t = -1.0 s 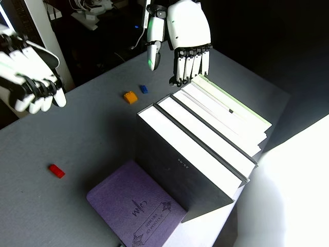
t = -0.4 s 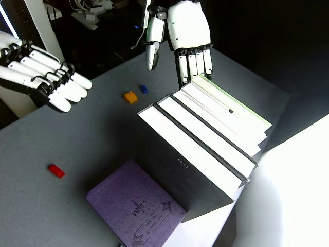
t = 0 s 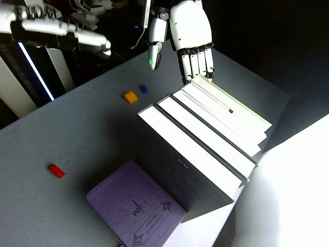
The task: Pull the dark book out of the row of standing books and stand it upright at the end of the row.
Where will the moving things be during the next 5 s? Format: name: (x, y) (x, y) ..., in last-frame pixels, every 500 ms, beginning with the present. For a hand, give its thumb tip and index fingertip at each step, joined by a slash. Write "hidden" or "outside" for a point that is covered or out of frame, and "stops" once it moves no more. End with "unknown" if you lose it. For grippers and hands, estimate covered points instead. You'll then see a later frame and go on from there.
dark hardcover book: (194, 148) (194, 148) (194, 148) (194, 147) (193, 147) (182, 135) (162, 128) (154, 137) (148, 143) (148, 145) (148, 146)
thick black book marked 25-05: (183, 163) (183, 163) (183, 163) (183, 163) (183, 163) (182, 163) (178, 166) (172, 168) (166, 168) (171, 163) (174, 160)
purple leather book: (137, 207) (137, 207) (137, 207) (137, 207) (137, 207) (136, 207) (135, 208) (133, 210) (130, 213) stops
left white robot hand: (72, 43)/(108, 54) (94, 52)/(134, 65) (111, 59)/(150, 76) (126, 66)/(165, 87) (142, 74)/(179, 99) (123, 67)/(161, 88) (96, 66)/(134, 84) (86, 80)/(115, 101) (75, 89)/(100, 113) (65, 91)/(88, 120) (54, 94)/(71, 133)
right white robot hand: (153, 69)/(187, 86) (154, 69)/(187, 86) (156, 69)/(188, 86) (158, 69)/(190, 86) (160, 69)/(191, 85) stops

